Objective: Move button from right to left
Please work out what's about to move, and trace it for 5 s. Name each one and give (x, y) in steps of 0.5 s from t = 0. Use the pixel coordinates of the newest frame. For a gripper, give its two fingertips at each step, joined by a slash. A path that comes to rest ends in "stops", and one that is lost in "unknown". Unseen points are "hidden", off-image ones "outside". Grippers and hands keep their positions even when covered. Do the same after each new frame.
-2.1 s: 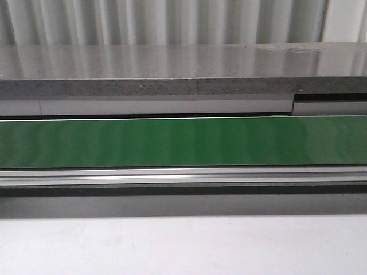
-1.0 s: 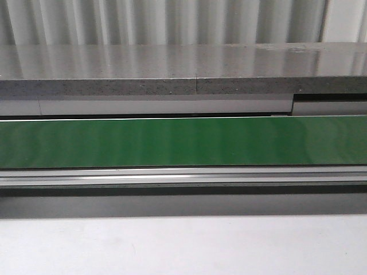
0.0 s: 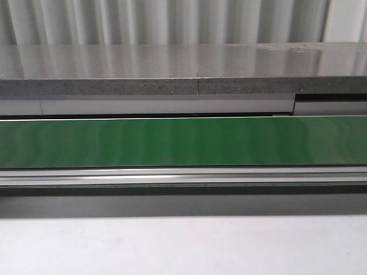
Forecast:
push button with yellow cap and black-blue body: hidden hidden hidden hidden hidden hidden (360, 124) (345, 128) (326, 129) (304, 129) (281, 130)

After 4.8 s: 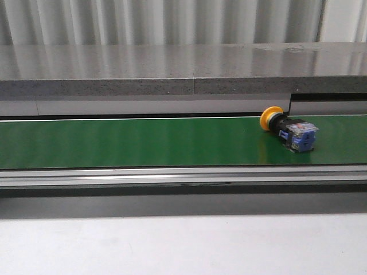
push button with yellow cap and black-blue body: (289, 129) (270, 130) (249, 130) (228, 130) (207, 131) (186, 131) (165, 131) (148, 131) (75, 56) (0, 44) hidden
robot's left gripper: outside outside outside outside (36, 35)/(83, 27) (129, 99)/(179, 89) (148, 145)/(194, 138) (141, 161)/(167, 160) (57, 74)/(82, 76) outside outside

